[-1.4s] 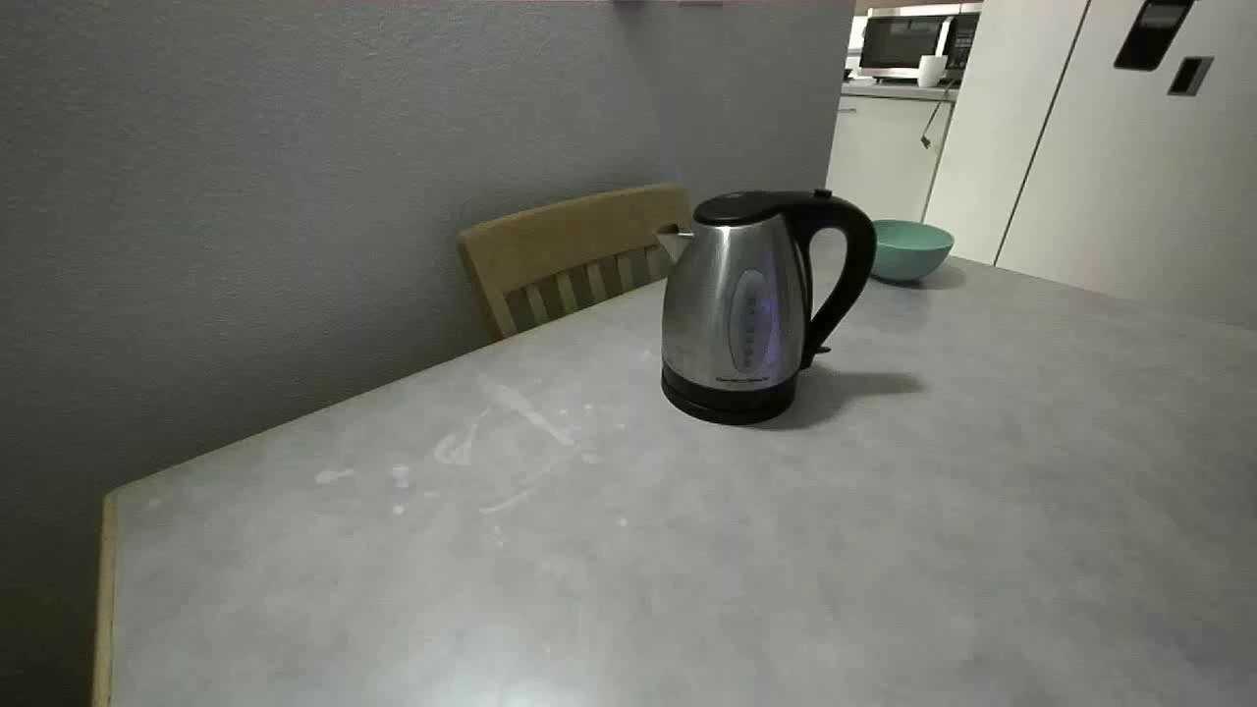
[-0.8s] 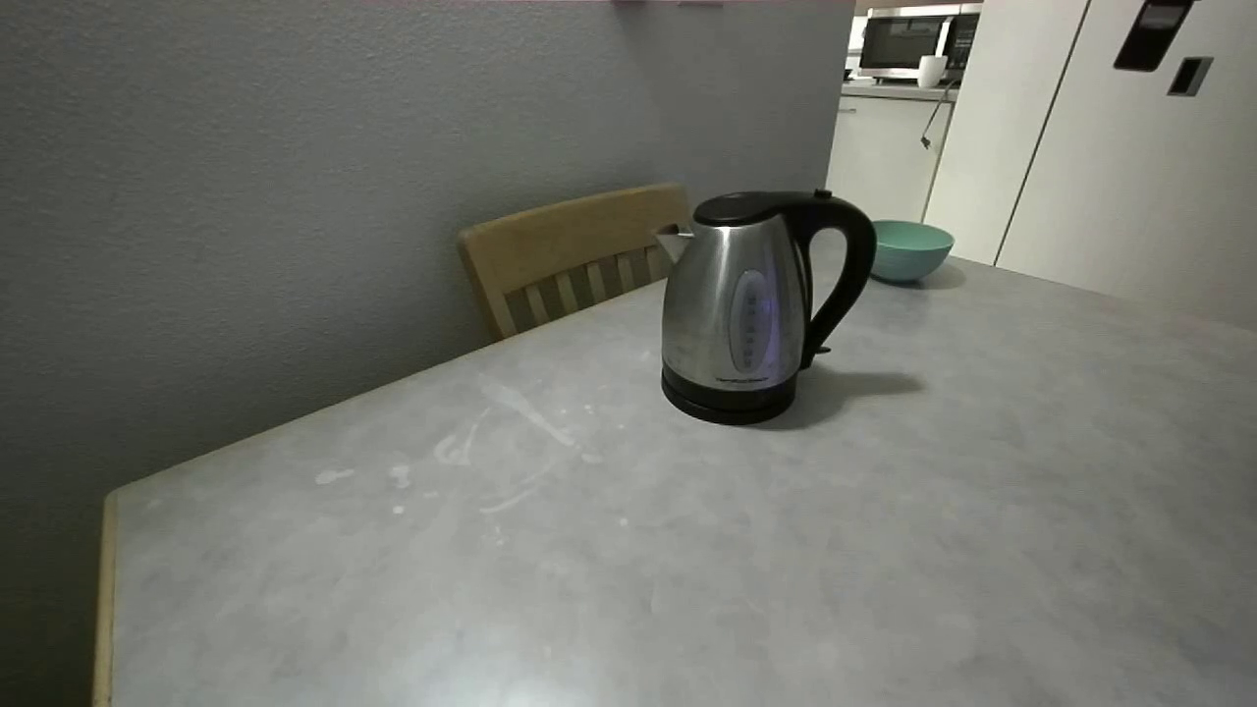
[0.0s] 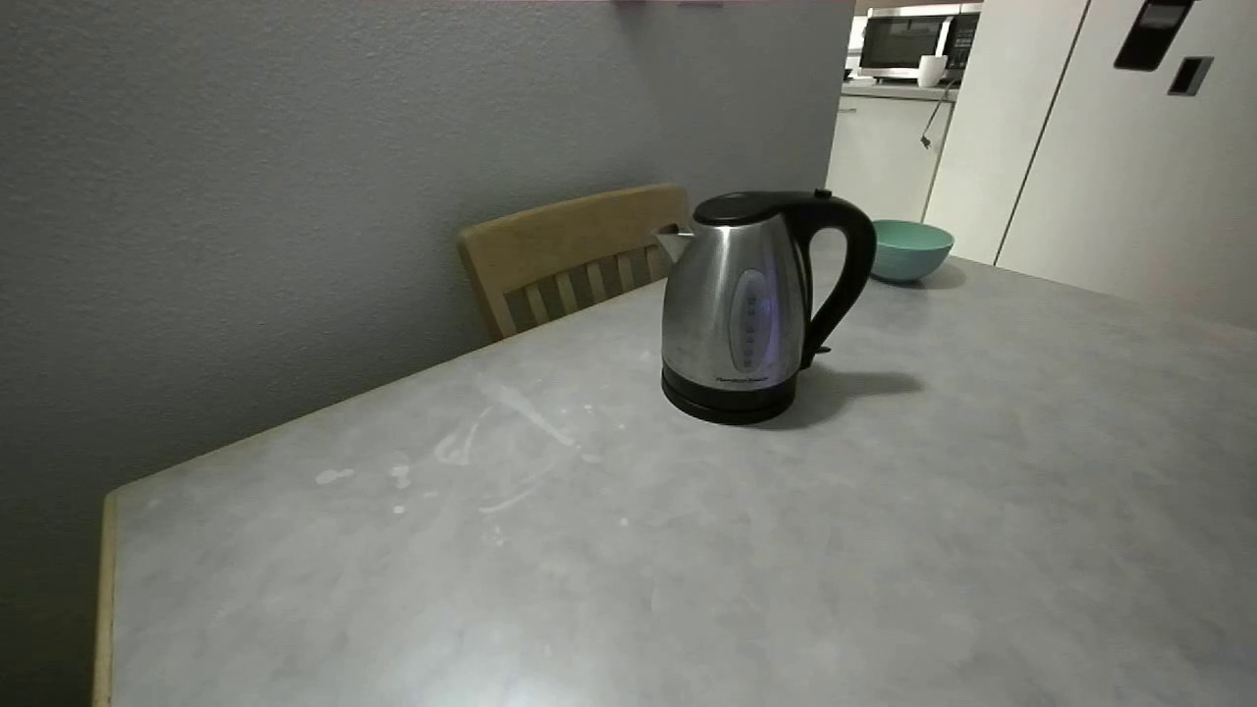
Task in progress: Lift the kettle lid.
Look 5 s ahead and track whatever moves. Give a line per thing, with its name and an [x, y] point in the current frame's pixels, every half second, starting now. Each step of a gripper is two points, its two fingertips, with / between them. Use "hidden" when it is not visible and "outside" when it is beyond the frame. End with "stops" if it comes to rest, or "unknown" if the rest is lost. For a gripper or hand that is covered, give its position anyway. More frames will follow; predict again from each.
gripper: [1152, 21]/[1136, 63] [1152, 21]/[1136, 63] [1173, 15]/[1126, 50] outside outside/[1072, 6] [1070, 23]/[1013, 23] [954, 63]/[897, 69] [923, 70]/[867, 74] [822, 144]/[789, 135] [806, 167]/[800, 166] [845, 163]/[844, 163]

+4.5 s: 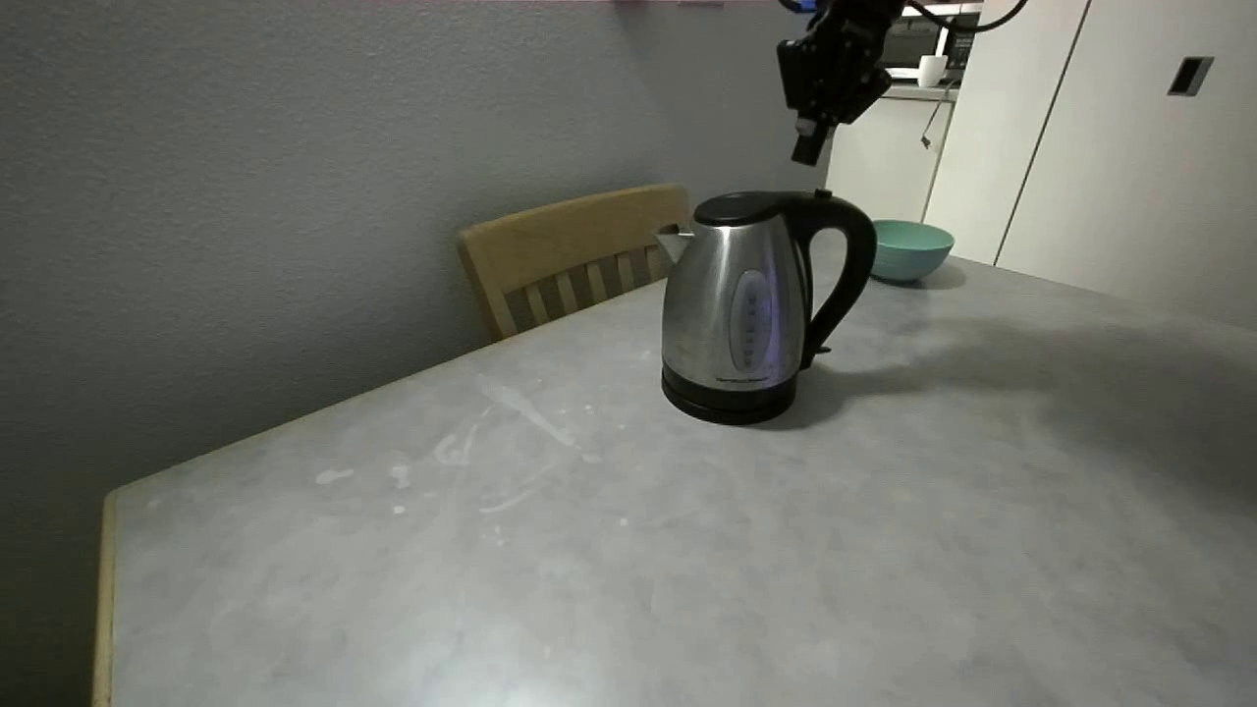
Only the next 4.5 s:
black kettle lid: [738, 206] [738, 206] [733, 206] [729, 206] [729, 202] [747, 171] stops
gripper: [806, 166]/[802, 165] [847, 164]/[846, 164] [823, 199]/[822, 199] [809, 195]/[808, 195] [808, 161]/[807, 161] [807, 184]/[807, 184] [801, 192]/[800, 192] [797, 155]/[796, 155] [824, 91]/[823, 91] [846, 88]/[824, 91]

